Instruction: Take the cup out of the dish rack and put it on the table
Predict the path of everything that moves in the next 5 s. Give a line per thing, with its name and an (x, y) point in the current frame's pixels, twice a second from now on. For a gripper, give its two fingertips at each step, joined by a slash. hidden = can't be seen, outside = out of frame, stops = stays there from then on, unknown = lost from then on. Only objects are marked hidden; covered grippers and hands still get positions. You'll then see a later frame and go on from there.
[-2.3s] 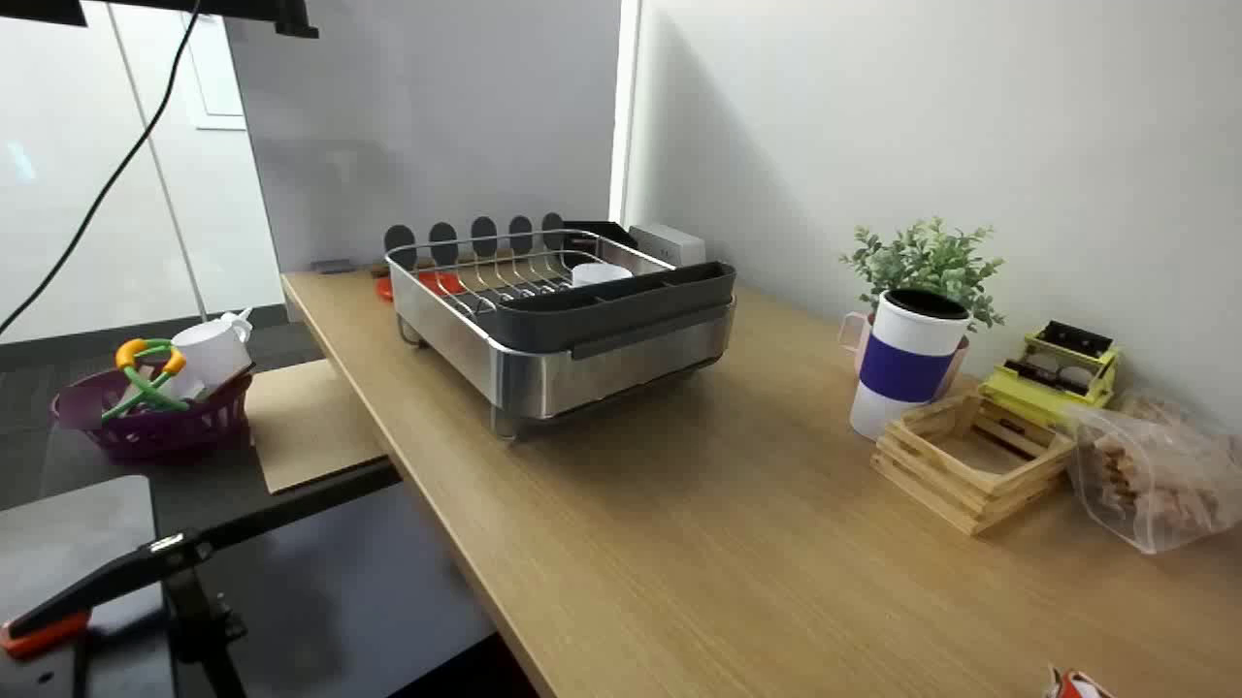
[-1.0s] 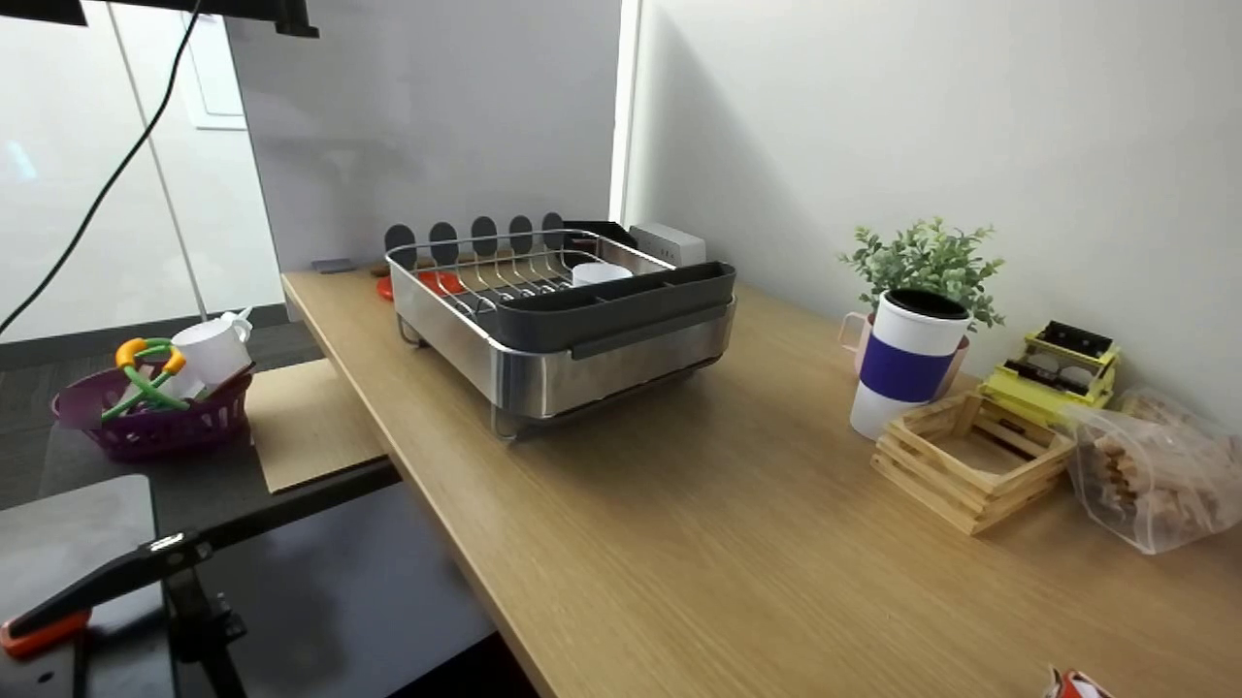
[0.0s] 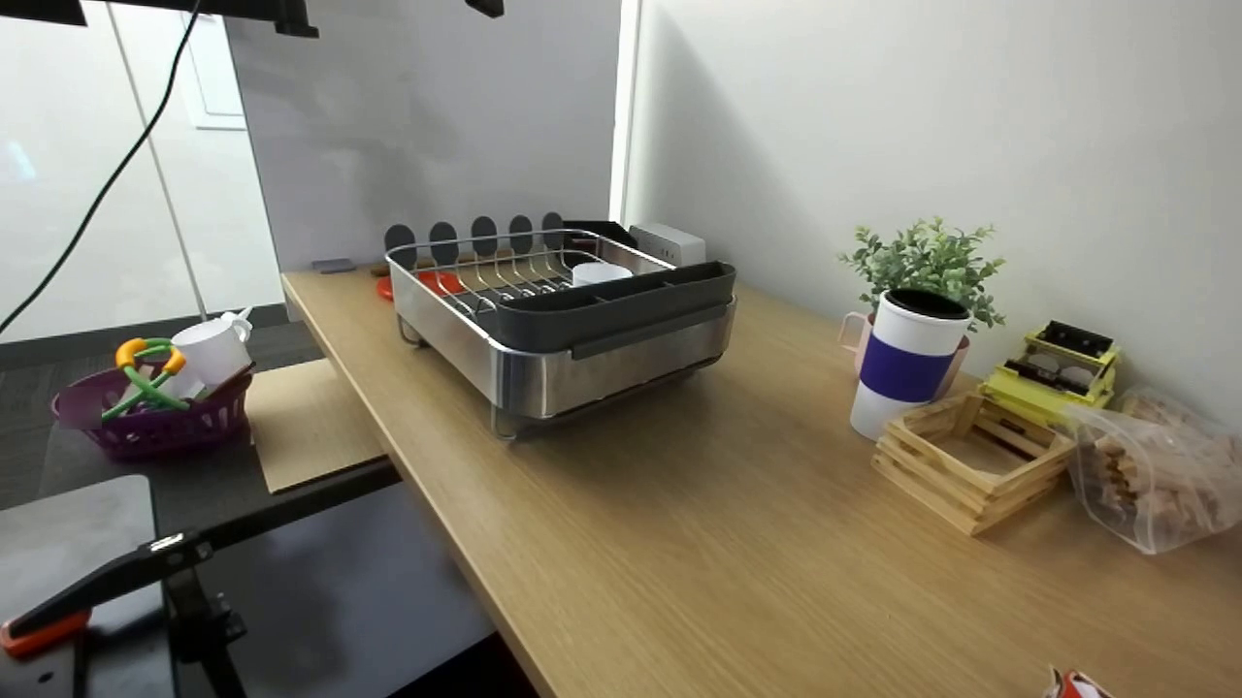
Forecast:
gripper: outside/(498, 9) outside/(524, 38) outside/(524, 41) (637, 39)/(520, 68) (656, 124)/(551, 139) (656, 124)/(552, 139) (627, 149)/(530, 142) (615, 178)/(529, 161) (618, 212)/(539, 190) (619, 210)/(541, 189) (619, 217)/(548, 202)

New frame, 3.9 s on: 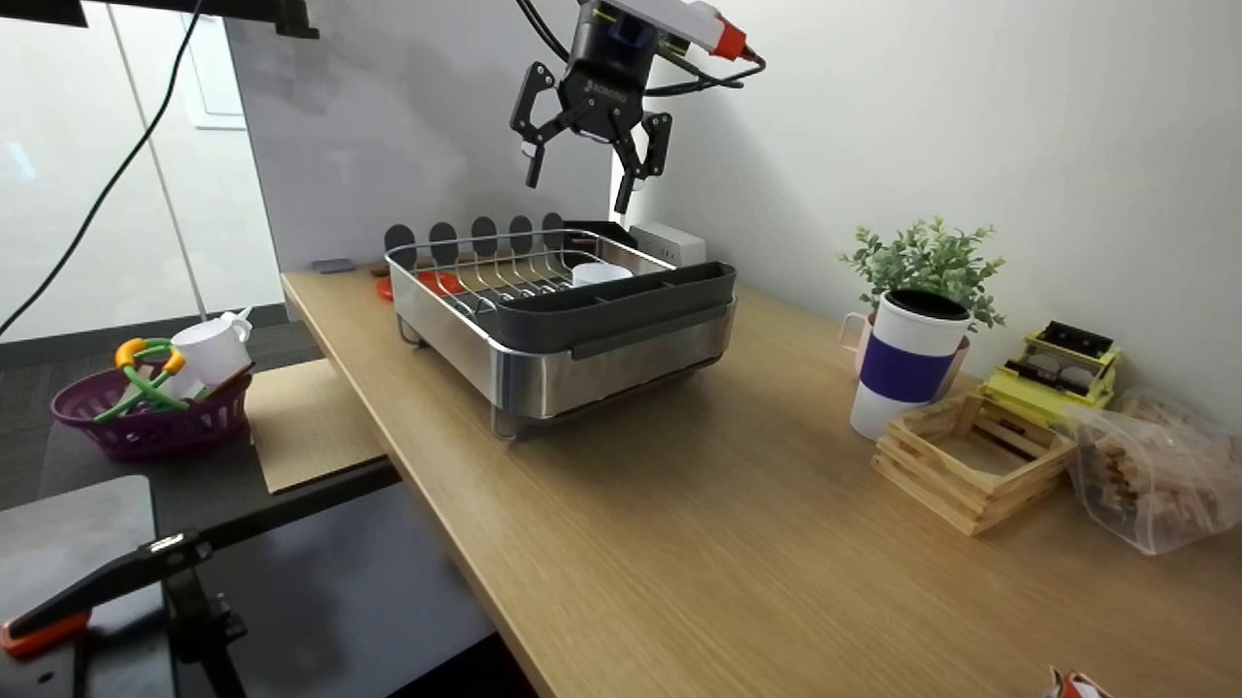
gripper: (618, 211)/(538, 189) (619, 210)/(540, 189) (620, 214)/(548, 200) (619, 239)/(553, 224) (626, 256)/(560, 239) (624, 256)/(559, 239) (620, 264)/(554, 247) (626, 265)/(559, 251) (616, 253)/(547, 244) (610, 270)/(541, 263) (622, 297)/(555, 291)

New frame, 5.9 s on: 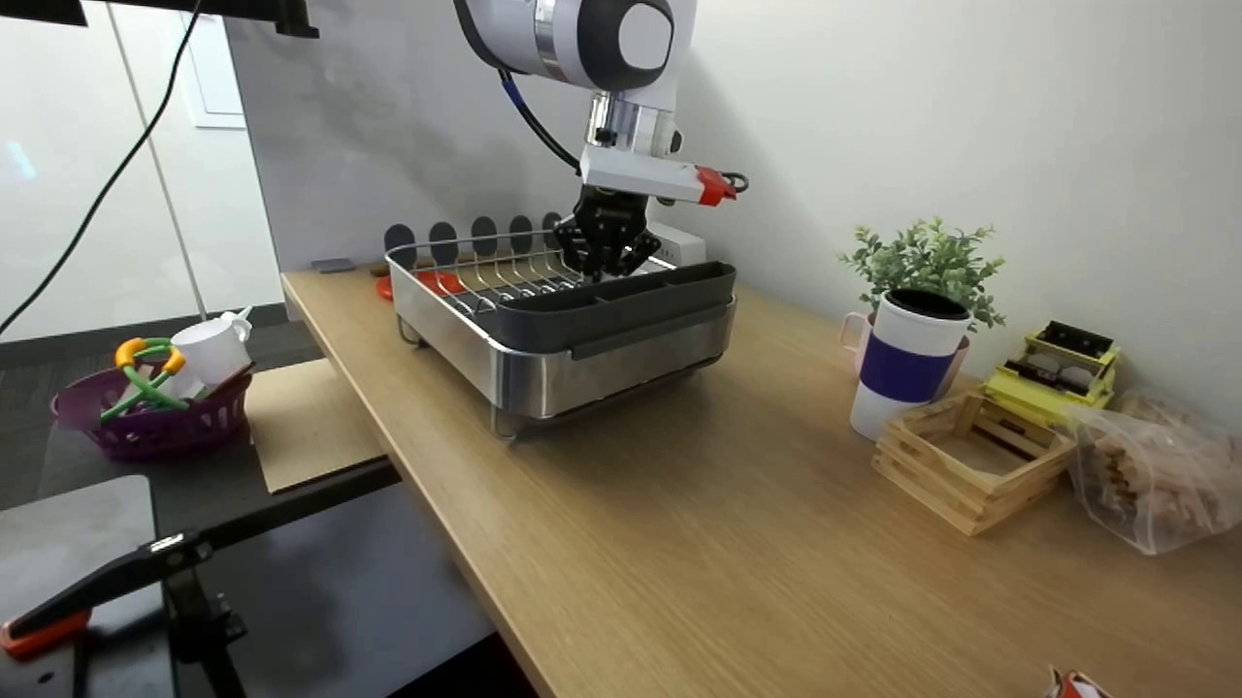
white plastic cup: (619, 304) (603, 279) (585, 236) (572, 205) (571, 204) (563, 144) (601, 49) (687, 10) (707, 21) (723, 29) (789, 28)
gripper: (597, 302)/(592, 302) (581, 280)/(580, 280) (553, 242)/(551, 242) (545, 199)/(543, 199) (543, 208)/(541, 208) (535, 154)/(533, 154) (569, 49)/(567, 50) outside (673, 10)/(670, 10) (691, 20)/(689, 20) (756, 5)/(754, 5)

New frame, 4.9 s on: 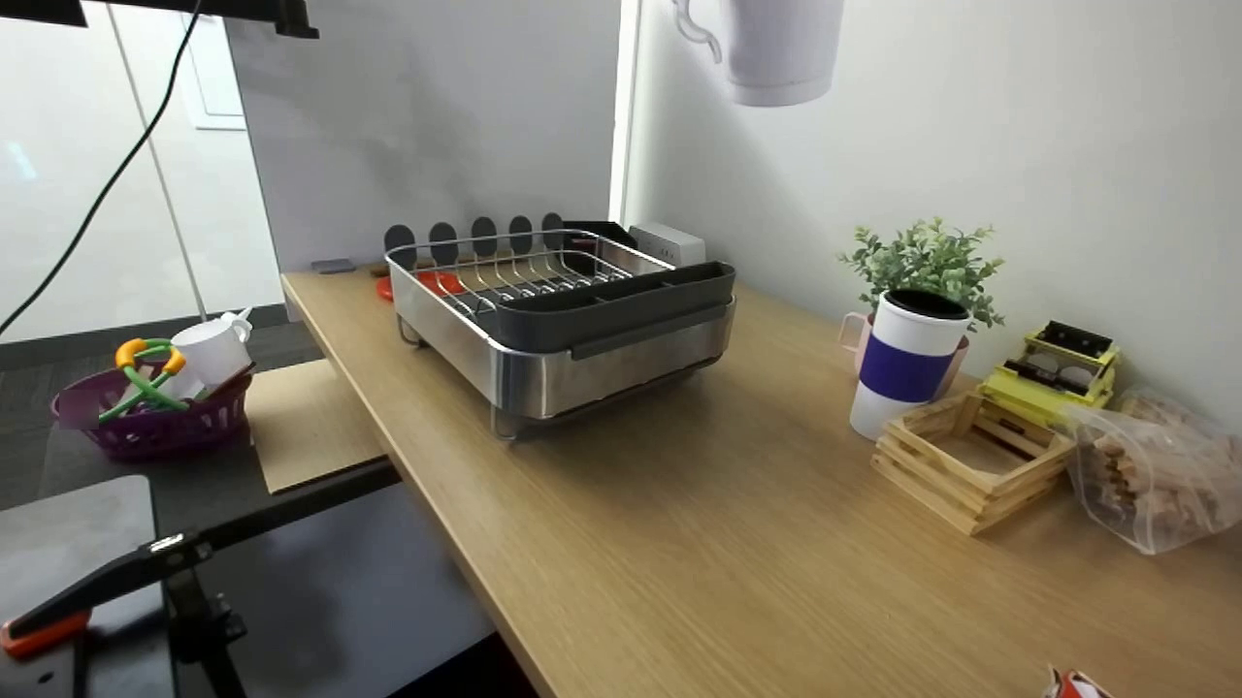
white plastic cup: (776, 21) (824, 47) (855, 142) (873, 217) (866, 240) (862, 340) (887, 422) (916, 464) (921, 504) (906, 534) (907, 535)
gripper: (745, 9)/(743, 9) (798, 37)/(796, 37) (834, 156)/(831, 155) (847, 202)/(845, 201) (842, 211)/(840, 210) (836, 318)/(834, 317) (865, 401)/(863, 400) (891, 446)/(889, 445) (898, 474)/(896, 472) (905, 479)/(890, 466) (924, 482)/(882, 449)

